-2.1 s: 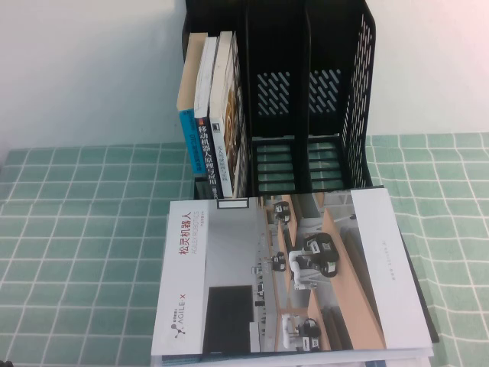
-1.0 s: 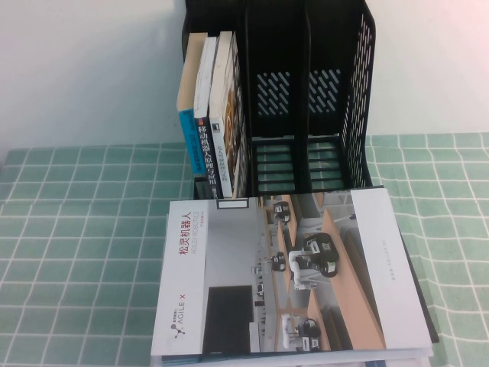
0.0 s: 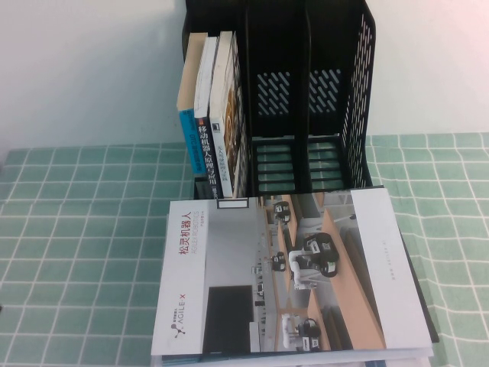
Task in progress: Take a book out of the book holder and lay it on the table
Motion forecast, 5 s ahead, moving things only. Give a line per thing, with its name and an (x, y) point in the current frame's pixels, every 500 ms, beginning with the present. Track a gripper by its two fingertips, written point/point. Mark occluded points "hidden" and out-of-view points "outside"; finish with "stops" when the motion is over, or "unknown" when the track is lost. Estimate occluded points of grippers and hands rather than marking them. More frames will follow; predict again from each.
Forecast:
robot's left gripper: outside (35, 163)/(35, 163) (152, 145)/(152, 145) (206, 146)/(206, 146) (243, 131)/(243, 131) (244, 133)/(244, 133) (170, 81)/(170, 81) (108, 158)/(108, 158) (201, 141)/(201, 141) (215, 134)/(215, 134) (223, 132)/(223, 132)
robot's right gripper: outside outside outside (326, 175)/(326, 175) (267, 170)/(267, 170) (270, 177)/(270, 177) (274, 193)/(274, 193) (274, 202)/(274, 202) (274, 201)/(274, 201) (274, 201)/(274, 201) (265, 180)/(265, 180)

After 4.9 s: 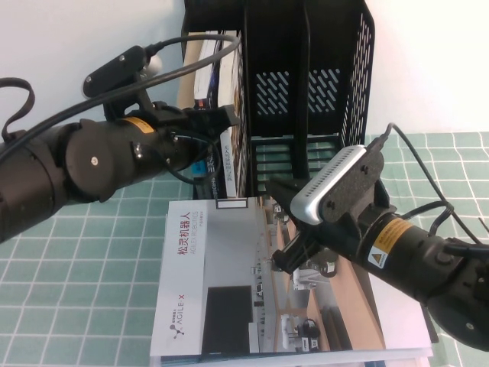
white book with brown cover picture: (232, 115) (239, 115) (248, 115) (251, 114) (254, 79) (330, 54) (359, 123) (320, 241) (289, 284) (288, 280) (287, 276)
robot's left gripper: (220, 132)/(220, 132) (228, 128)/(228, 128) (228, 128)/(228, 128) (228, 134)/(228, 134) (212, 88)/(212, 88) (193, 78)/(193, 78) (134, 195)/(134, 195) (107, 238)/(107, 238) (112, 238)/(112, 238) (116, 239)/(116, 239) (118, 239)/(118, 239)
robot's right gripper: (269, 184)/(269, 184) (228, 168)/(251, 151) (240, 158)/(267, 146) (248, 147)/(259, 143) (246, 111)/(256, 106) outside (312, 99)/(318, 85) (247, 203)/(249, 189) (222, 356)/(219, 343) (220, 318)/(219, 306) (241, 343)/(242, 302)

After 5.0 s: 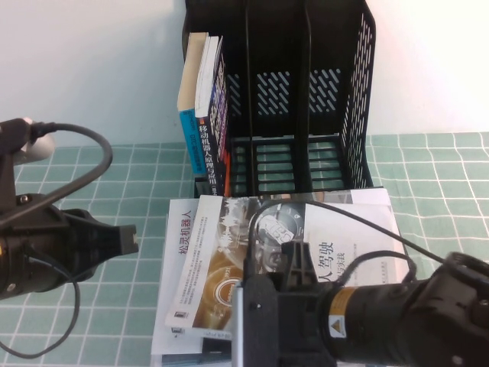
robot's left gripper: (118, 239)/(118, 239) (134, 151)/(134, 151) (109, 73)/(109, 73) (80, 196)/(80, 196) (86, 225)/(86, 225) (84, 226)/(84, 226) (17, 295)/(17, 295) outside outside outside outside
robot's right gripper: (241, 343)/(242, 302) (311, 286)/(311, 283) outside outside outside outside stops

